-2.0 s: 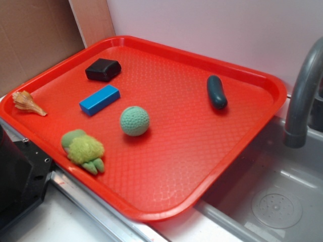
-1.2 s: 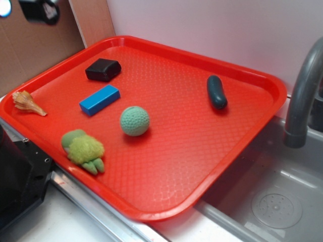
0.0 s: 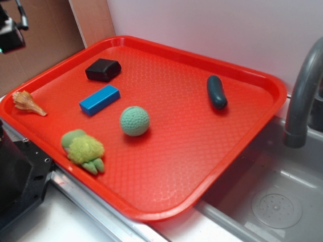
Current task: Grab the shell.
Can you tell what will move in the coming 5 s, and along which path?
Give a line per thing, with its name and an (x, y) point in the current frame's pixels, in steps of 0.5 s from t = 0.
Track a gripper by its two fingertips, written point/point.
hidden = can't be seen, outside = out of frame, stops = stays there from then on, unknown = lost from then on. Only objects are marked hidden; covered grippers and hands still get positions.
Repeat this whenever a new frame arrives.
robot's right gripper: outside/(16, 54) outside/(35, 77) outside/(26, 107) (13, 87)/(51, 80) (15, 85)/(53, 79) (9, 95)/(46, 89) (5, 110)/(43, 105) (8, 84)/(47, 79) outside/(33, 64) (5, 80)/(42, 74) (13, 100)/(49, 93)

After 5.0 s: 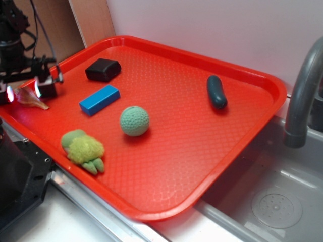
orange spiral seashell: (29, 98) (33, 96) (36, 93) (37, 93) (37, 93) (37, 93) (37, 93) (39, 93) (55, 101) (53, 105) (53, 106)
robot's right gripper: (13, 100)/(49, 93) (29, 110)/(50, 106) (45, 101)/(55, 100) (33, 87)/(57, 87) (18, 84)/(55, 80) (10, 80)/(46, 70) (21, 92)/(55, 84) (38, 89)/(64, 83) (53, 98)/(65, 95) (49, 89)/(63, 87) (38, 90)/(65, 94)

